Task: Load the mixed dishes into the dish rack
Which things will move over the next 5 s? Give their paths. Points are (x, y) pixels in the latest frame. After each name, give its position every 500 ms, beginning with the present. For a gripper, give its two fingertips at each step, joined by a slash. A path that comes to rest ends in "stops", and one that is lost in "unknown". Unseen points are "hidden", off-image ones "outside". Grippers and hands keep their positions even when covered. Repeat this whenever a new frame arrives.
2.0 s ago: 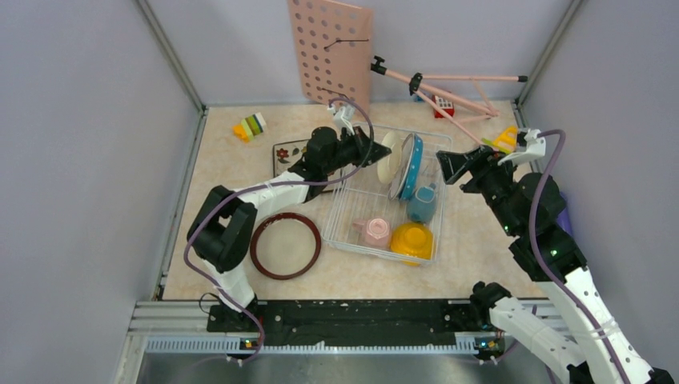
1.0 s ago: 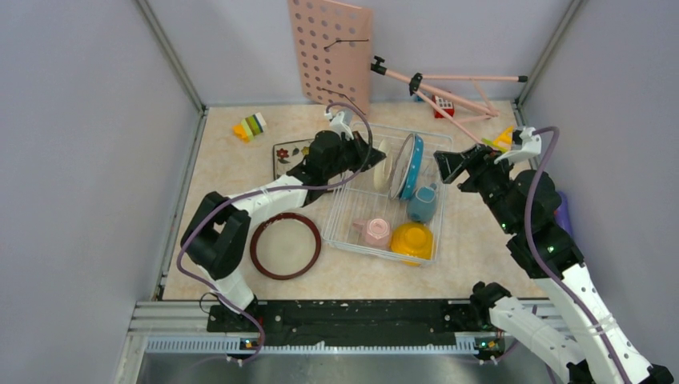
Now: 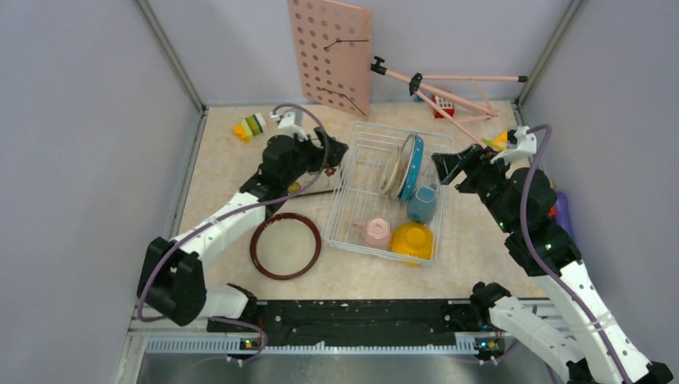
square floral plate: (307, 167) (307, 167) (307, 167) (311, 164) (314, 163) (298, 169) (282, 175) (278, 179) (284, 187) (294, 176) (299, 169)
robot's left gripper: (323, 150)/(345, 146) (274, 183)/(292, 167) (266, 195)/(281, 178) (282, 187)/(292, 175) (292, 183)/(292, 183) (279, 181)/(279, 181) (260, 187)/(260, 187) (254, 189)/(254, 189) (258, 196)/(258, 196) (270, 201)/(270, 201) (277, 193)/(277, 193)
robot's right gripper: (436, 153)/(459, 156) (426, 156)/(449, 158) (408, 171)/(430, 170) (406, 173)/(427, 171) (405, 173)/(426, 170) (396, 171)/(414, 170) (384, 172)/(400, 172) (376, 178)/(392, 177) stops

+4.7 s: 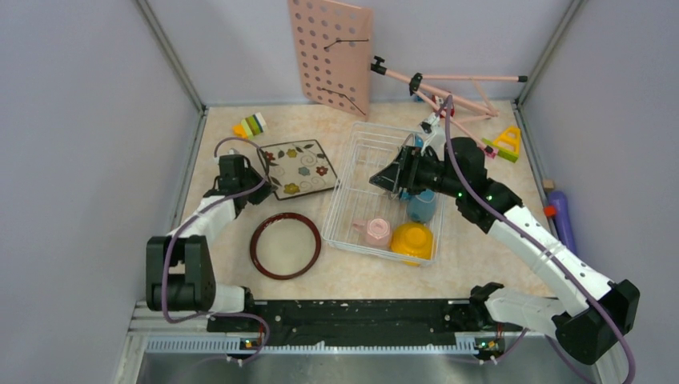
square floral plate: (298, 169) (299, 169) (304, 165) (306, 162) (295, 164) (275, 172) (270, 177) (270, 176) (273, 175) (274, 174) (281, 176)
robot's left gripper: (274, 189)/(274, 189) (276, 196)/(278, 193) (278, 195)/(291, 183) (287, 186)/(287, 186) (273, 176)/(273, 176) (256, 185)/(256, 185) (247, 190)/(247, 190) (253, 193)/(253, 193) (256, 192)/(256, 192) (261, 194)/(261, 194) (261, 204)/(264, 191)
robot's right gripper: (371, 179)/(386, 178) (374, 178)/(391, 176) (375, 178)/(392, 177) (376, 178)/(393, 177) (359, 182)/(376, 181) (295, 177)/(315, 173) (273, 181)/(298, 180) (281, 179)/(306, 194) (280, 176)/(301, 195) (283, 182)/(295, 195) (290, 186)/(290, 186)

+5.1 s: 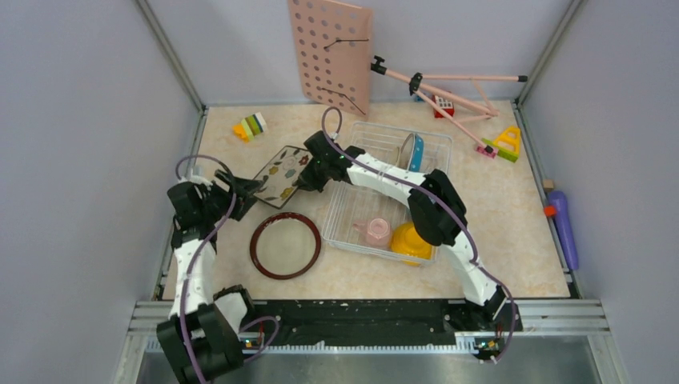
square floral plate: (283, 176) (288, 166) (302, 139) (314, 147) (324, 161) (336, 174) (332, 144) (341, 129) (355, 130) (367, 134) (369, 144)
robot's left gripper: (256, 199)/(262, 182) (252, 180)/(271, 174) (276, 168)/(297, 180) (307, 173)/(323, 204) (321, 180)/(329, 210) (328, 195)/(329, 197) (324, 169)/(326, 171) (340, 152)/(343, 153) (357, 155)/(360, 156) (365, 145)/(367, 146) (365, 158)/(367, 159)
robot's right gripper: (295, 186)/(296, 187) (303, 176)/(304, 176) (321, 148)/(322, 149) (349, 162)/(350, 162) (354, 175)/(355, 176) (353, 137)/(374, 156) (408, 115)/(431, 133) (444, 142)/(471, 154) (442, 149)/(472, 159) stops

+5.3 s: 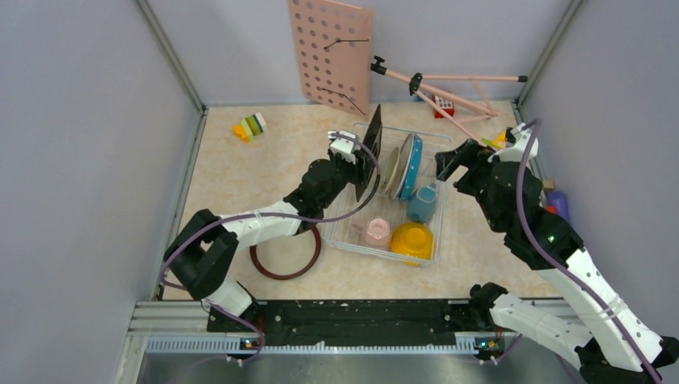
square floral plate: (369, 152) (377, 155) (377, 155) (378, 155) (378, 155) (378, 153) (379, 146) stops
round red-rimmed plate: (285, 246) (285, 246) (285, 246) (285, 246) (285, 246) (285, 246) (285, 246) (283, 245) (286, 242) (293, 237) (287, 219)
white wire dish rack: (388, 193) (388, 193) (388, 193) (388, 193) (388, 193) (389, 191) (393, 182) (397, 179) stops
blue dotted plate: (407, 167) (407, 167) (407, 167) (407, 167) (407, 167) (408, 164) (409, 156) stops
blue mug: (421, 204) (421, 204) (421, 204) (421, 204) (421, 204) (422, 201) (425, 191) (428, 186) stops
pink mug: (376, 232) (376, 232) (376, 232) (376, 232) (376, 232) (377, 230) (382, 220) (388, 217) stops
yellow bowl: (412, 242) (412, 242) (412, 242) (412, 242) (412, 242) (413, 239) (418, 229) (422, 225) stops
robot's left gripper: (360, 152)/(373, 158) (351, 147)/(371, 156) (295, 202)/(318, 204) (296, 249)/(315, 250) (298, 258)/(318, 264) (295, 256)/(314, 262) (304, 259)/(323, 268) (306, 254)/(321, 261) (304, 249)/(304, 249) (304, 231)/(304, 231) (298, 213)/(298, 213)
robot's right gripper: (440, 153)/(470, 163) (438, 155)/(468, 164) (422, 169)/(451, 173) (419, 206)/(448, 212) (424, 224)/(443, 230) (440, 227)/(441, 227) (443, 214)/(443, 215) (450, 208)/(452, 209) (448, 184)/(472, 196) (445, 181)/(469, 192) (433, 182)/(455, 190)

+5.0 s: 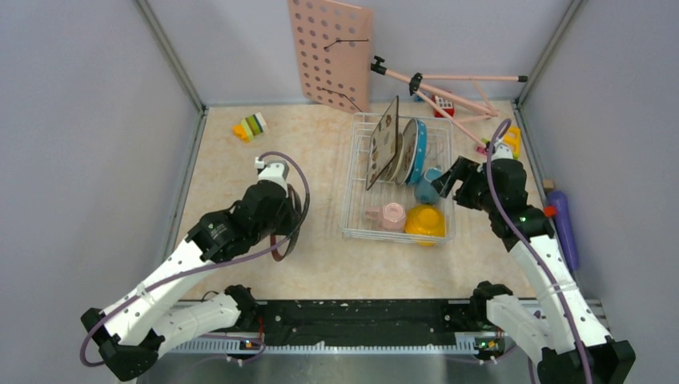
round red-rimmed plate: (285, 223) (316, 169) (342, 126) (360, 120) (362, 132) (368, 145) stops
robot's left gripper: (297, 217)/(297, 217) (317, 167)/(317, 167) (335, 124)/(335, 124) (362, 105)/(362, 105) (361, 114)/(361, 114) (359, 135)/(360, 134) (346, 134)/(367, 127) (302, 120)/(329, 116) (244, 190)/(273, 180) (223, 206)/(251, 193) (229, 196)/(257, 190)
robot's right gripper: (434, 182)/(457, 190) (433, 182)/(455, 189) (443, 176)/(466, 185) (449, 173)/(474, 182) (450, 173)/(475, 182) (449, 176)/(474, 184) (449, 178)/(474, 187) (462, 184)/(491, 191) (471, 192)/(500, 203) (467, 202)/(494, 212) (462, 187)/(490, 191)

